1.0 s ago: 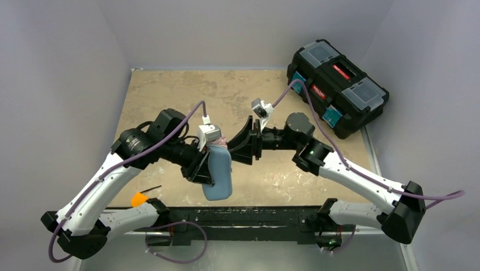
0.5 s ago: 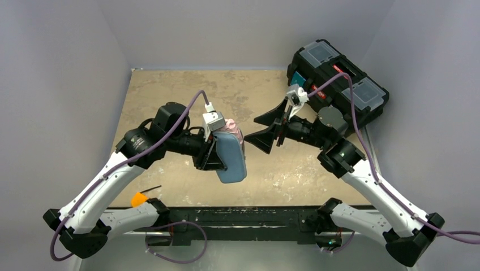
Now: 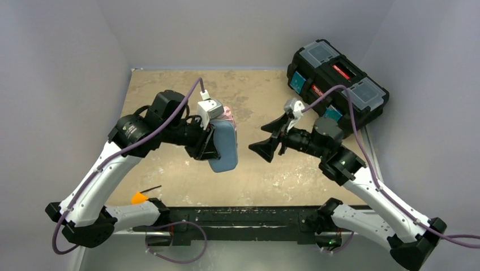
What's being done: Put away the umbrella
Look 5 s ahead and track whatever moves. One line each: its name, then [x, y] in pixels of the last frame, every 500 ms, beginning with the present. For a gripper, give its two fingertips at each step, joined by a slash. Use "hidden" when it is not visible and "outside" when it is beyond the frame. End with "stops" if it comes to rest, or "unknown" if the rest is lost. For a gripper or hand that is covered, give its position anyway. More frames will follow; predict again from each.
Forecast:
light blue umbrella case with pink umbrella: [223, 141] [212, 145] [205, 148] [207, 149] [206, 150] [206, 152] [214, 153] [224, 154] [232, 156] [240, 157] [255, 148]
robot's left gripper: [218, 153]/[221, 156] [202, 155]/[207, 157] [200, 158]/[205, 160] [201, 159]/[206, 161] [201, 161]/[206, 163] [200, 163]/[205, 164] [205, 165]/[210, 167] [218, 169]/[223, 170] [223, 188]/[228, 189] [234, 175]/[239, 176] [249, 161]/[253, 161]
robot's right gripper: [249, 146]/[260, 127] [226, 153]/[241, 139] [214, 158]/[226, 145] [213, 155]/[222, 145] [212, 154]/[217, 148] [211, 155]/[212, 154] [219, 143]/[220, 142] [229, 143]/[229, 142] [231, 121]/[232, 120] [271, 106]/[285, 101] [270, 113]/[294, 109]

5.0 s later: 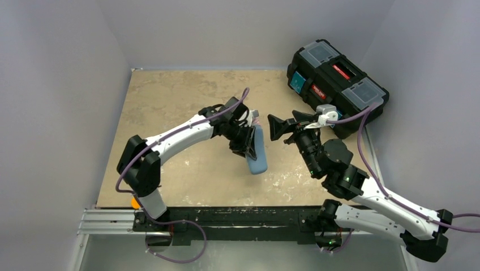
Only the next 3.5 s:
light blue umbrella case with pink umbrella: [257, 147] [295, 137] [315, 133] stops
robot's left gripper: [251, 158]/[256, 158] [279, 137]/[294, 135] [266, 147]/[283, 144] [228, 130]/[247, 133] [173, 126]/[198, 131] [143, 133]/[169, 131] [146, 134]/[169, 130] [152, 129]/[174, 127]
robot's right gripper: [270, 113]/[293, 109] [268, 115]/[291, 111] [268, 114]/[291, 111] [258, 116]/[281, 112] [252, 117]/[277, 114] [253, 121]/[277, 119] [255, 122]/[279, 122] [258, 124]/[282, 125]

